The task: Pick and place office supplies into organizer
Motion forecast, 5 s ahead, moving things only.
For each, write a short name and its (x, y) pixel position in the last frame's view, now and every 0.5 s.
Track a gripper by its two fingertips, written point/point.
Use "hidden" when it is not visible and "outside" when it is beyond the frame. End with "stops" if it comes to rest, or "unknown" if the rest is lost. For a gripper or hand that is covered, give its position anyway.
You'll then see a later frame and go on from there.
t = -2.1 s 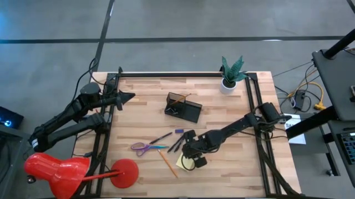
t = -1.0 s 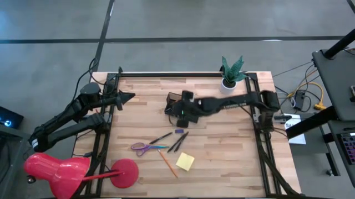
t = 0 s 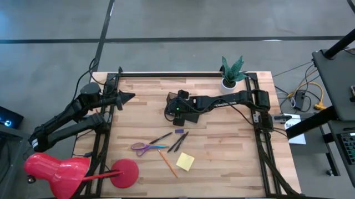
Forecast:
robot's left gripper: (136, 95)/(136, 95) (136, 95)/(136, 95) (136, 95)/(136, 95) (137, 95)/(137, 95) (138, 95)/(138, 95) (138, 95)/(138, 95) (138, 95)/(138, 95) (138, 95)/(138, 95) (138, 95)/(138, 95) (139, 99)/(139, 99) (139, 102)/(139, 102)
robot's right gripper: (173, 109)/(173, 107) (186, 136)/(183, 131) (179, 133)/(180, 127) (178, 133)/(178, 127) (180, 134)/(180, 128) (179, 133)/(179, 131) (173, 114)/(173, 113) (173, 127)/(175, 124) (169, 131)/(174, 127) (171, 128)/(176, 125) (175, 128)/(180, 125)

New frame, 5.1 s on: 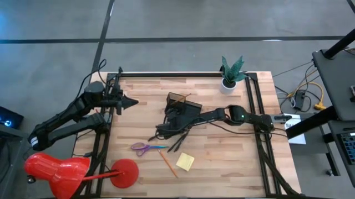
black pen: (159, 134) (159, 134) (159, 134) (159, 134) (159, 134) (159, 134) (159, 134) (159, 134) (158, 132) (156, 129) (156, 128)
robot's left gripper: (139, 102)/(139, 102) (139, 102)/(139, 102) (139, 102)/(139, 102) (139, 102)/(139, 102) (139, 102)/(139, 102) (139, 102)/(139, 102) (139, 102)/(139, 102) (142, 109)/(142, 109) (138, 115)/(138, 115) (132, 119)/(132, 119) (142, 124)/(142, 124)
robot's right gripper: (175, 128)/(180, 125) (177, 128)/(178, 128) (170, 115)/(170, 115) (174, 109)/(174, 109) (171, 108)/(174, 103) (166, 132)/(164, 126) (164, 132)/(164, 128) (167, 129)/(167, 128) (168, 130)/(168, 128) (169, 128)/(169, 128) (169, 127)/(169, 127)

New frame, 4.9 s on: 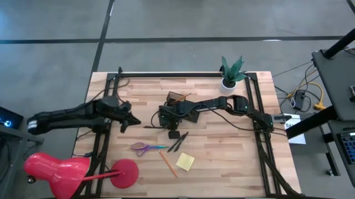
black pen: (156, 128) (156, 128) (156, 128) (156, 128) (156, 124) (158, 108) (166, 95) hidden hidden (177, 99) (177, 99)
robot's left gripper: (141, 123)/(141, 123) (145, 124)/(146, 128) (148, 124)/(149, 130) (150, 125)/(151, 128) (150, 126)/(150, 126) (147, 104)/(147, 105) (160, 89)/(159, 90) (166, 92)/(165, 93) (168, 86)/(166, 94) (152, 114)/(153, 118) (155, 136)/(155, 136)
robot's right gripper: (169, 127)/(169, 127) (169, 127)/(169, 127) (169, 127)/(169, 127) (169, 127)/(169, 127) (169, 118)/(169, 118) (185, 83)/(185, 83) (198, 77)/(198, 77) (199, 86)/(199, 86) (204, 86)/(204, 86) (194, 123)/(194, 123) (183, 135)/(183, 135)

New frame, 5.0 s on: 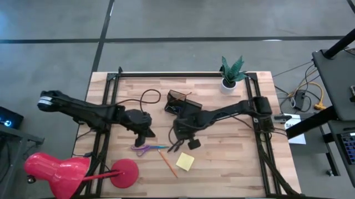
robot's left gripper: (155, 136)/(155, 136) (157, 136)/(157, 136) (160, 137)/(160, 137) stops

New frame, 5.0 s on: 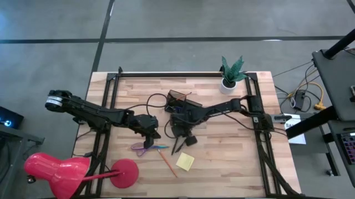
robot's left gripper: (161, 137)/(161, 137) (161, 137)/(161, 137) (161, 137)/(161, 137) (160, 137)/(160, 137) (160, 137)/(160, 137) (159, 137)/(159, 137) (160, 137)/(160, 137) (161, 137)/(161, 137) (161, 137)/(161, 137) (163, 139)/(163, 139) (169, 143)/(169, 146)

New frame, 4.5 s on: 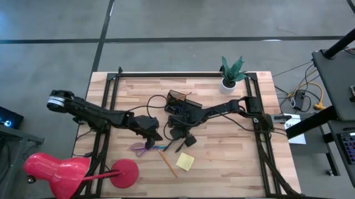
black pen: (172, 142) (171, 141) (170, 139) (170, 138) (170, 138) (165, 136) (151, 127) (154, 109) hidden hidden hidden
purple and blue scissors: (145, 148) (144, 148) (143, 148) (142, 148) (142, 148) (139, 148) stops
robot's left gripper: (163, 139)/(163, 139) (169, 143)/(169, 146) (166, 140)/(167, 144) (163, 139)/(164, 143) (163, 140)/(164, 142) (163, 142)/(163, 143) (148, 128)/(148, 129) (147, 108)/(147, 108) (159, 88)/(159, 89) (168, 88)/(167, 88) (173, 89)/(170, 92)
robot's right gripper: (178, 136)/(178, 136) (177, 136)/(177, 136) (176, 136)/(176, 135) (173, 135)/(173, 134) (172, 135)/(172, 134) (172, 133)/(172, 133) (171, 108)/(172, 107) (187, 86)/(187, 86) (197, 81)/(197, 81) stops

